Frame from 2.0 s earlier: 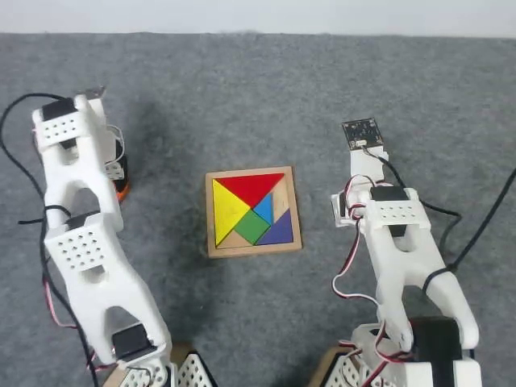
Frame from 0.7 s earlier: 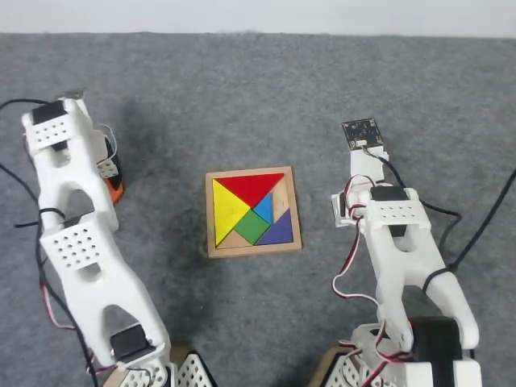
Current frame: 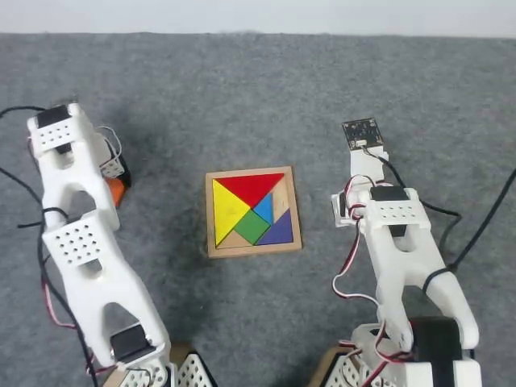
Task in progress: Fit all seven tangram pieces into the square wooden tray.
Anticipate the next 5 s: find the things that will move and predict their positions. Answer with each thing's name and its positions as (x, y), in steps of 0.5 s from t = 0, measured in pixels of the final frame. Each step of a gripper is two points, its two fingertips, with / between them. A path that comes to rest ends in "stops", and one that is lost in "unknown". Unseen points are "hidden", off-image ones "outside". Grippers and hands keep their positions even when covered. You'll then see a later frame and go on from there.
left gripper: (99, 195)/(127, 185) (98, 195)/(126, 185) (96, 194)/(123, 184) (94, 193)/(119, 182) (95, 193)/(119, 181) (96, 193)/(117, 181) (96, 192)/(118, 181) (91, 190)/(112, 179) (42, 199)/(62, 189) (57, 193)/(73, 183) (87, 183)/(101, 174)
right gripper: (348, 202)/(360, 200) (348, 202)/(360, 200) (348, 202)/(360, 200) (348, 202)/(360, 200) (348, 202)/(360, 200) (348, 202)/(360, 200) (348, 202)/(360, 200) (348, 202)/(360, 200) (305, 207)/(315, 201) (283, 214)/(292, 207) (277, 219)/(286, 211)

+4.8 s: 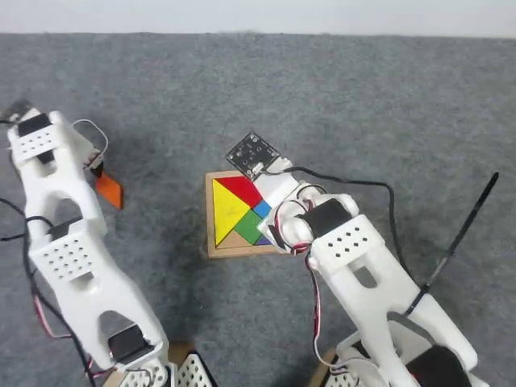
orange parallelogram piece: (109, 189) (111, 189) (119, 198) (141, 221) (162, 246) (169, 255) (169, 255) hidden hidden hidden (181, 248)
left gripper: (85, 185)/(99, 176) (91, 181)/(105, 172) (100, 189)/(114, 181) (121, 211)/(135, 205) (142, 232)/(159, 227) (146, 237)/(169, 225) (108, 223)/(139, 197) (26, 206)/(54, 174) (11, 206)/(38, 173) stops
right gripper: (277, 219)/(286, 211) (277, 219)/(286, 211) (277, 219)/(286, 211) (282, 220)/(291, 212) (285, 222)/(295, 214) (277, 229)/(287, 220) (237, 254)/(245, 242) (183, 265)/(193, 246) (167, 267)/(178, 244) (164, 263)/(173, 244) (175, 255)/(186, 237)

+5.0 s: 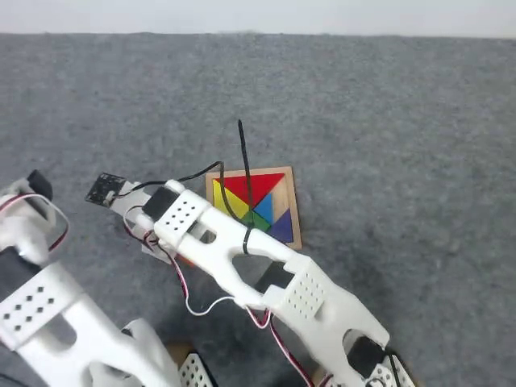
orange parallelogram piece: (181, 248) (205, 229) (279, 169) (285, 182) (277, 199) (280, 203) (280, 202) (281, 202) (288, 201) stops
left gripper: (11, 208)/(39, 175) (11, 208)/(39, 175) (44, 205)/(74, 177) (87, 216)/(123, 196) (95, 223)/(131, 206) stops
right gripper: (175, 255)/(186, 237) (197, 235)/(210, 219) (269, 168)/(288, 160) (275, 176)/(295, 171) (266, 194)/(286, 191) (270, 198)/(289, 193) (270, 198)/(289, 193) (272, 198)/(291, 193) (278, 195)/(297, 192) stops

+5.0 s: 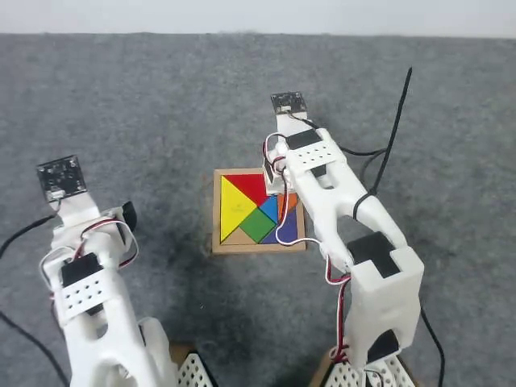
left gripper: (95, 223)/(131, 206) (95, 223)/(131, 206) (95, 223)/(131, 206) (95, 223)/(131, 206) (95, 223)/(131, 206) (95, 223)/(131, 206) (95, 223)/(131, 206) (95, 223)/(131, 206) (95, 223)/(131, 206) (104, 220)/(139, 204) (129, 218)/(149, 213)
right gripper: (277, 194)/(297, 191) (277, 194)/(297, 191) (277, 194)/(297, 191) (277, 194)/(297, 191) (276, 194)/(297, 191) (270, 198)/(291, 193) (278, 189)/(298, 184) (283, 190)/(301, 185) (284, 187)/(302, 183) (312, 183)/(331, 178) (337, 210)/(357, 207)

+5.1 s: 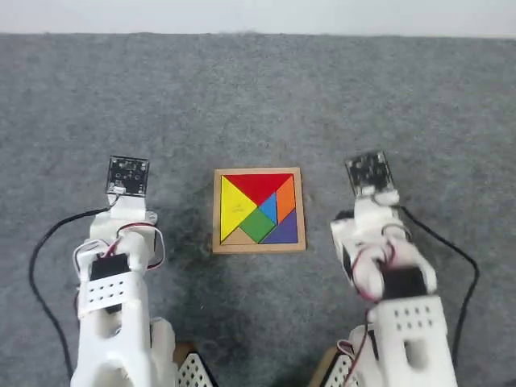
left gripper: (135, 218)/(152, 216) (138, 226)/(154, 225) (142, 235)/(156, 235) (146, 244)/(159, 244) (146, 244)/(159, 244) (146, 244)/(159, 244) (146, 244)/(159, 244) (146, 244)/(159, 244) (146, 244)/(159, 244) (146, 244)/(159, 244) (154, 243)/(167, 245)
right gripper: (342, 217)/(361, 214) (342, 234)/(358, 230) (341, 250)/(355, 245) (341, 267)/(352, 260) stops

